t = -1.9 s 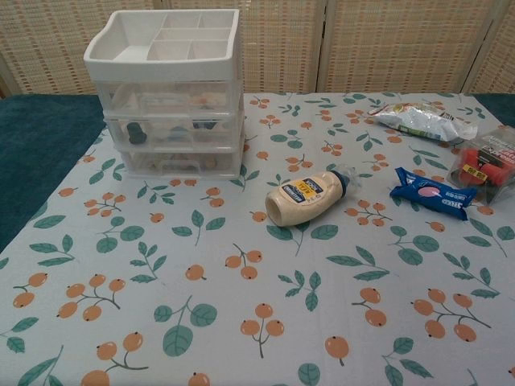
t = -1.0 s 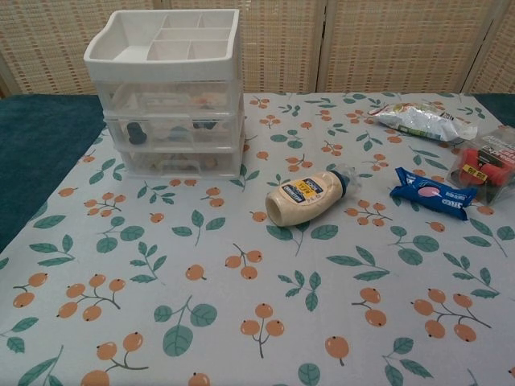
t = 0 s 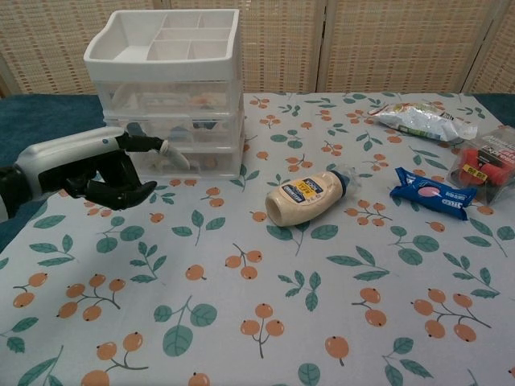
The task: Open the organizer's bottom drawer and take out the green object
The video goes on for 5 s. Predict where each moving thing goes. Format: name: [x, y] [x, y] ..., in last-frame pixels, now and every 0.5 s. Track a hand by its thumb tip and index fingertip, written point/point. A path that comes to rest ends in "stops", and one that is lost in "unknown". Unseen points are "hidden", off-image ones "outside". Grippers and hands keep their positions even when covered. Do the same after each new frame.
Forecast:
five-fingered robot hand: [154, 184]/[188, 167] [162, 180]/[186, 159] [172, 174]/[188, 151] [180, 164]/[191, 145] [177, 160]/[187, 143] [180, 158]/[190, 142] [183, 155]/[193, 143] [180, 154]/[190, 146] [173, 157]/[184, 150] [166, 162]/[176, 155] [145, 143]/[167, 131]

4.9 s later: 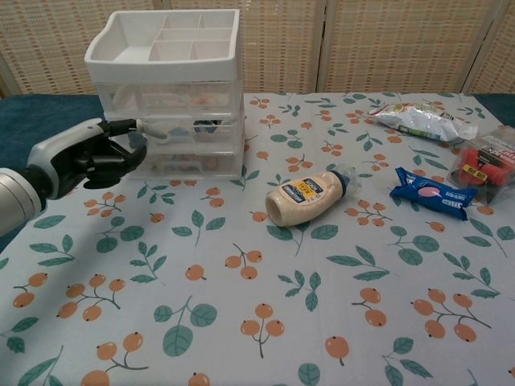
clear plastic drawer: [175, 129] [175, 129] [175, 129] [175, 129] [175, 129] [175, 129] [174, 130] [173, 131] [170, 136] [167, 141] [164, 146]
green toy car: [208, 124] [208, 124] [208, 124] [208, 124] [208, 124] [207, 124] [206, 125] [205, 127] [203, 131] [201, 136] [199, 142]
five-fingered robot hand: [144, 148]/[167, 137] [148, 124]/[167, 109] [159, 132]/[177, 117] [164, 139]/[181, 124] [166, 139]/[182, 126] [167, 138]/[182, 128] [167, 138]/[179, 131] [165, 141]/[175, 134] [160, 146]/[172, 141] [157, 152]/[169, 148] [153, 158]/[165, 155]

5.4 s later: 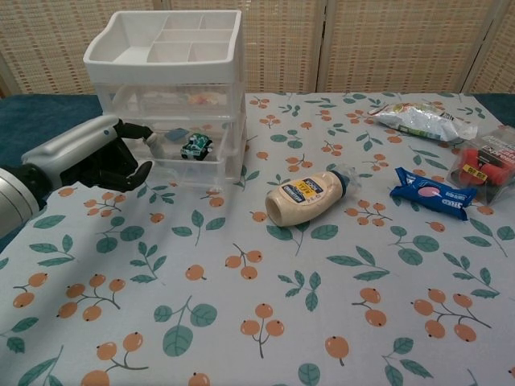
clear plastic drawer: [161, 150] [159, 154] [157, 157] stops
green toy car: [196, 147] [195, 151] [194, 154] stops
five-fingered robot hand: [150, 163]/[161, 158] [146, 166]/[159, 162] [145, 170]/[157, 166] [144, 174]/[163, 168] [142, 131]/[162, 129] [158, 129]/[167, 130] [161, 136]/[174, 133] [155, 130]/[183, 140] [162, 128]/[195, 137] [174, 135]/[206, 146] [172, 142]/[204, 152]

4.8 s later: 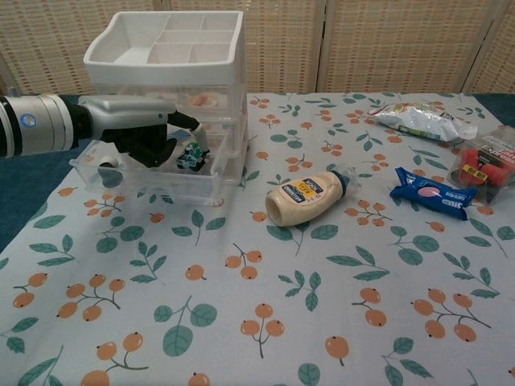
green toy car: [193, 157] [188, 157] [173, 159] [168, 162] stops
five-fingered robot hand: [175, 141]/[206, 150] [169, 145]/[200, 154] [153, 145]/[184, 155] [148, 142]/[179, 156] [162, 147]/[183, 135] [165, 158]/[188, 137] [166, 159]/[190, 140] [162, 158]/[186, 141] [157, 157]/[183, 140] [144, 163]/[178, 140] [143, 167]/[178, 146]

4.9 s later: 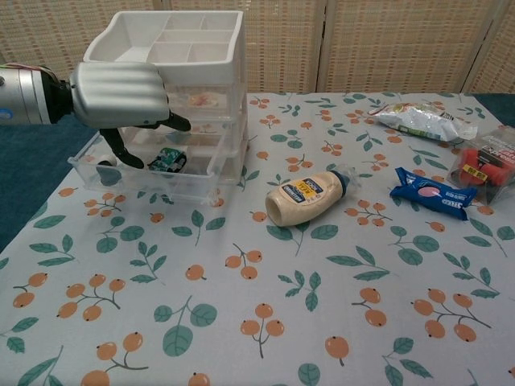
green toy car: [167, 161] [167, 161] [167, 162] [167, 158] [157, 145] [123, 125] [78, 145] [88, 213] [128, 261] stops
five-fingered robot hand: [142, 166]/[177, 145] [147, 169]/[180, 149] [151, 173]/[181, 152] [153, 173]/[179, 149] [144, 162]/[169, 134] [112, 145]/[135, 113] [65, 166]/[90, 134] [74, 236]/[101, 204] [93, 263]/[134, 229] [50, 212]/[90, 162] outside

